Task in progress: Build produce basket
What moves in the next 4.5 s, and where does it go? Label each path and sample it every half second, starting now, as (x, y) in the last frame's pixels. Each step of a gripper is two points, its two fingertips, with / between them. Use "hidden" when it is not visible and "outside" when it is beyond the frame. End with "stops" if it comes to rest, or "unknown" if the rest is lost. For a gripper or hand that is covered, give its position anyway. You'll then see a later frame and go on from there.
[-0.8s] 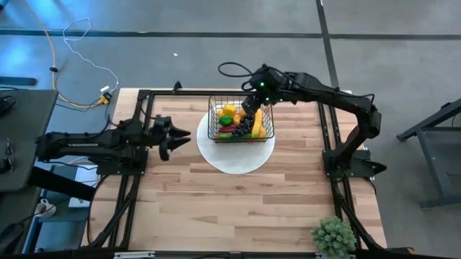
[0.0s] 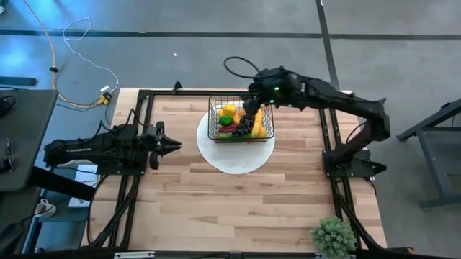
robot's right gripper: (240, 97)/(248, 90) (277, 93)/(283, 84) (295, 118)/(299, 110) (291, 134)/(293, 127) (289, 144)/(289, 137) stops

